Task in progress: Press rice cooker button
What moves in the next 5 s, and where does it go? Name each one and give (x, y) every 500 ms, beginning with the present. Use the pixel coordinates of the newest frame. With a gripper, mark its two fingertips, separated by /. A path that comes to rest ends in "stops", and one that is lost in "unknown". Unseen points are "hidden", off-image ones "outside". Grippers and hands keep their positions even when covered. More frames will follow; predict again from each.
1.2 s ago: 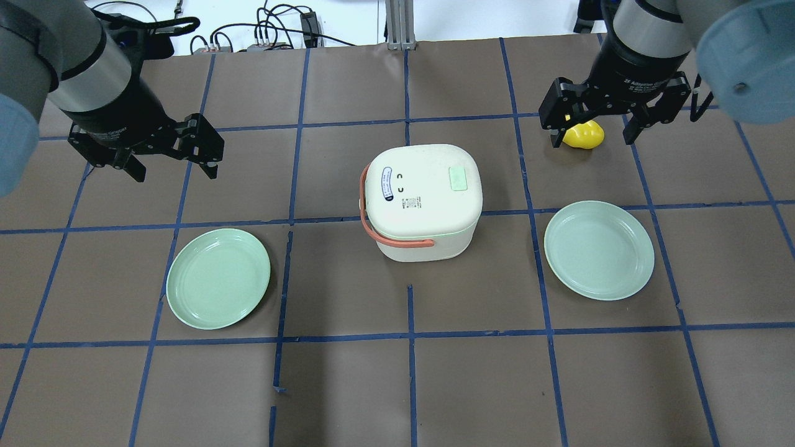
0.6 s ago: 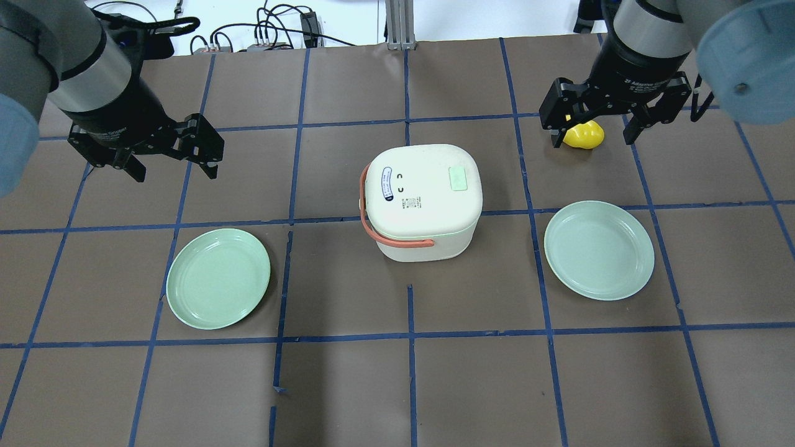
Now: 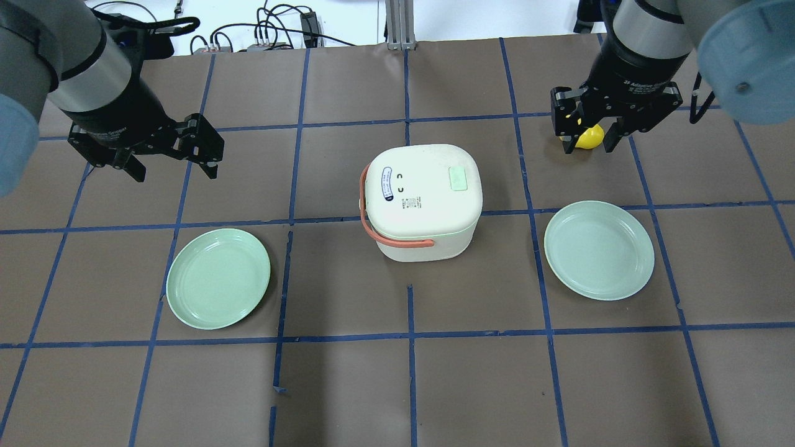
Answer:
robot's right gripper: (566, 147)/(609, 146) (574, 155)/(574, 155) (531, 168)/(532, 168) (496, 168)/(496, 168) (481, 164)/(482, 164) (466, 170)/(466, 170) (462, 177)/(462, 177) (461, 178)/(461, 178) (460, 177)/(461, 177) (459, 177)/(460, 177) (457, 167)/(470, 168)

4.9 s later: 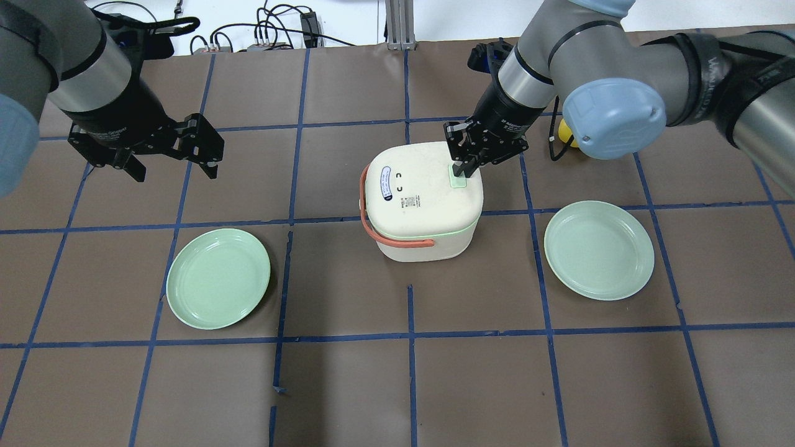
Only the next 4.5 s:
white rice cooker lid: (424, 189) (415, 173) (369, 161) stops
robot's right gripper: (460, 172)/(463, 172) (459, 149)/(506, 150) (497, 114)/(559, 112) (556, 101)/(623, 103) (583, 122)/(652, 125) (582, 104)/(647, 106) (571, 103)/(639, 106) (561, 105)/(628, 106) (559, 98)/(624, 99) (558, 87)/(624, 89)

